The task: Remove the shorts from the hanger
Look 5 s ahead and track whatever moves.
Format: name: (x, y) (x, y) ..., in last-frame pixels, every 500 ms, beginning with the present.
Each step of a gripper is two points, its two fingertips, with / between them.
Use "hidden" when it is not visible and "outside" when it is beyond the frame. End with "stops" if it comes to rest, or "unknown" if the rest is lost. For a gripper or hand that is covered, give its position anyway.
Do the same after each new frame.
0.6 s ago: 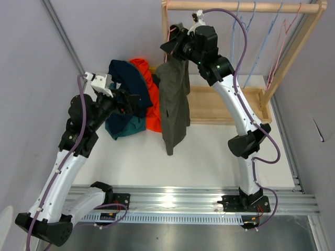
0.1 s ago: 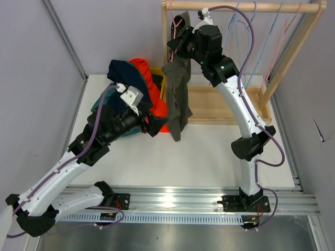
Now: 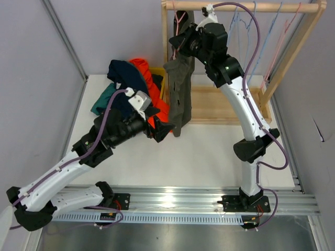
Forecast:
olive green shorts: (180, 78) (178, 80) (171, 93) (164, 110) (176, 93) (189, 67) (195, 74) (191, 86) (182, 110) (168, 118) (140, 106)
pink wire hanger: (177, 38) (178, 48) (170, 66) (164, 80) (187, 57) (201, 45) (201, 48) (205, 55) (221, 71) (236, 88) (214, 63)
robot's left gripper: (160, 110)/(175, 124) (171, 105)/(188, 118) (189, 116)/(196, 121) (181, 146)/(188, 150) (174, 149)/(194, 164) (180, 132)/(202, 146) (209, 126)/(216, 130) (206, 142)/(206, 142) (187, 166)/(187, 166) (161, 97)/(161, 97) (110, 65)/(110, 65)
robot's right gripper: (171, 40)/(171, 41) (175, 53)/(175, 53) (171, 69)/(171, 70) (156, 97)/(156, 97) (185, 58)/(186, 58) (205, 39)/(205, 40) (200, 45)/(201, 45) (203, 45)/(204, 45) (205, 52)/(206, 52) (245, 83)/(245, 83) (208, 47)/(208, 47)

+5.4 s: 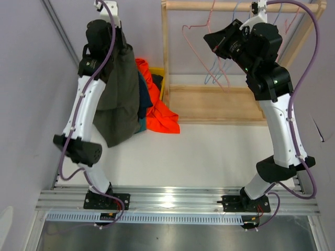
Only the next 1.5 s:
olive green shorts: (118, 97) (127, 100) stops
pink wire hanger: (208, 47) (206, 46) (206, 46) (201, 46)
robot's left gripper: (119, 32)/(119, 32) (120, 47)/(138, 47) (103, 44)/(125, 44) (86, 93)/(110, 97)
robot's right gripper: (207, 37)/(207, 37) (202, 40)/(202, 40) (202, 41)/(218, 50) (244, 84)/(261, 89)

